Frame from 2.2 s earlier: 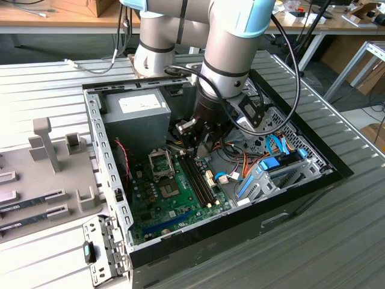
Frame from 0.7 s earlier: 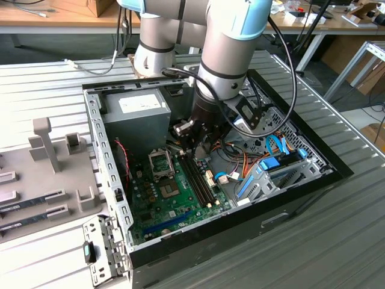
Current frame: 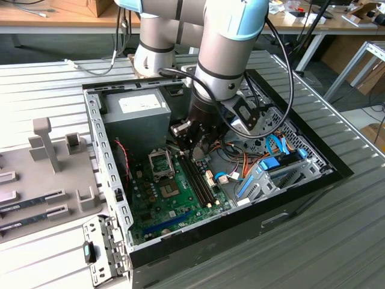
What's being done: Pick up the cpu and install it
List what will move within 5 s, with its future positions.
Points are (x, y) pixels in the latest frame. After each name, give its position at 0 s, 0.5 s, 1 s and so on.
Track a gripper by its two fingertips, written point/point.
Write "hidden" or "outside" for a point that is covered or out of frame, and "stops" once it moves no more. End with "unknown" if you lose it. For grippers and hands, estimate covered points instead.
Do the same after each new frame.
square silver CPU: (199, 153) (198, 153) (197, 153) (196, 154) (194, 154) (193, 154) (193, 155) (192, 155) stops
gripper: (204, 151)/(190, 156) (203, 151)/(189, 156) (202, 152)/(188, 156) (202, 152)/(187, 157) (200, 152)/(186, 157) (200, 153)/(185, 157) (198, 153)/(183, 158) stops

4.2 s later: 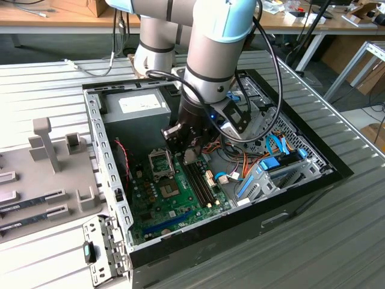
square silver CPU: (191, 155) (190, 156) (189, 156) (188, 156) (186, 156) (184, 157) (183, 158) (183, 160) (183, 162) stops
gripper: (197, 154)/(182, 158) (196, 154)/(181, 159) (195, 154)/(180, 159) (195, 154)/(180, 159) (193, 155)/(178, 160) (190, 156)/(175, 161) (189, 157)/(174, 161) (190, 159)/(174, 164) (189, 161)/(174, 166) stops

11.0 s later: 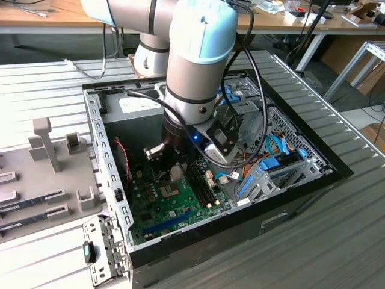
square silver CPU: (177, 172) (174, 179) (170, 187) stops
gripper: (183, 171)/(167, 177) (180, 180)/(163, 185) (179, 187)/(163, 192) (179, 187)/(163, 192) (179, 187)/(163, 192) (181, 186)/(160, 193) (181, 185)/(160, 192) (182, 183)/(161, 190) (179, 185)/(164, 189) stops

